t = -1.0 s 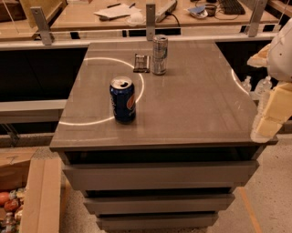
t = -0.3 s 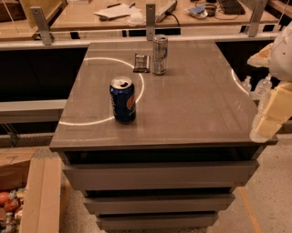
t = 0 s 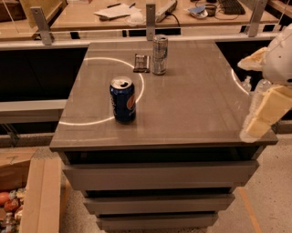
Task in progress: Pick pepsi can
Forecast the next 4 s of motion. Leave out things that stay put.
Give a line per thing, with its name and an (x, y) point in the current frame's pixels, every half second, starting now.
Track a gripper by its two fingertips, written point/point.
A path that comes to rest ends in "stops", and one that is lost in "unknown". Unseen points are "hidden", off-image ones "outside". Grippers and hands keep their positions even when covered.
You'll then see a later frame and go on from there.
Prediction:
blue pepsi can: (123, 100) (123, 100) (123, 100) (123, 100) (123, 100) (122, 100) (121, 101) (116, 103) (117, 97)
robot gripper: (245, 137)/(239, 65) (215, 137)/(212, 70) (188, 135)/(188, 72) (163, 132)/(168, 73) (140, 127)/(151, 75) (122, 123)/(134, 76) (106, 116)/(117, 79) (102, 107)/(110, 81) (104, 99)/(111, 77)

